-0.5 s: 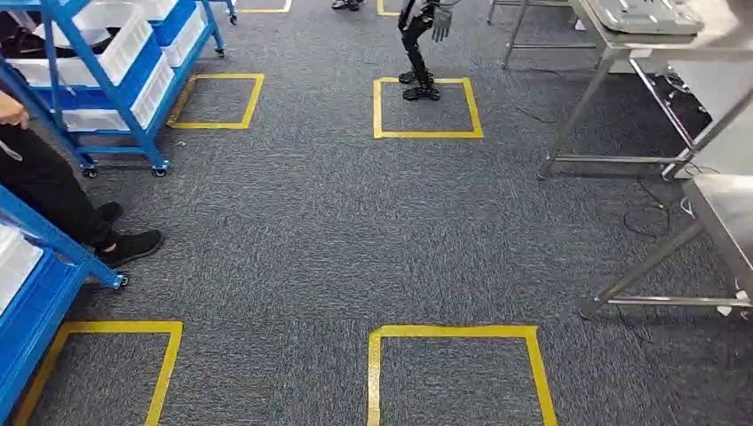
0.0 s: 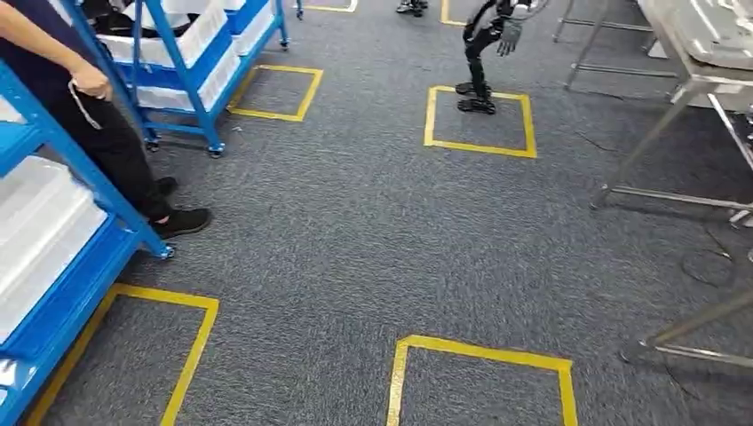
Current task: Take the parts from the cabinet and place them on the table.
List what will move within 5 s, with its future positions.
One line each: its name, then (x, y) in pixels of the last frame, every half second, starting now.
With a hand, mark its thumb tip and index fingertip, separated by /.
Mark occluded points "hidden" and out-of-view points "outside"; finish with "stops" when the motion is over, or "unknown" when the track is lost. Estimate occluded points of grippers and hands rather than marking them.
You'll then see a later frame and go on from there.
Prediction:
human hand on the left: (112, 91)/(107, 100) (186, 66)/(180, 76) (260, 41)/(253, 52) outside outside outside outside outside outside outside outside
right robot hand: (498, 39)/(497, 53) (562, 52)/(561, 67) (627, 64)/(626, 80) outside outside outside outside outside outside outside outside

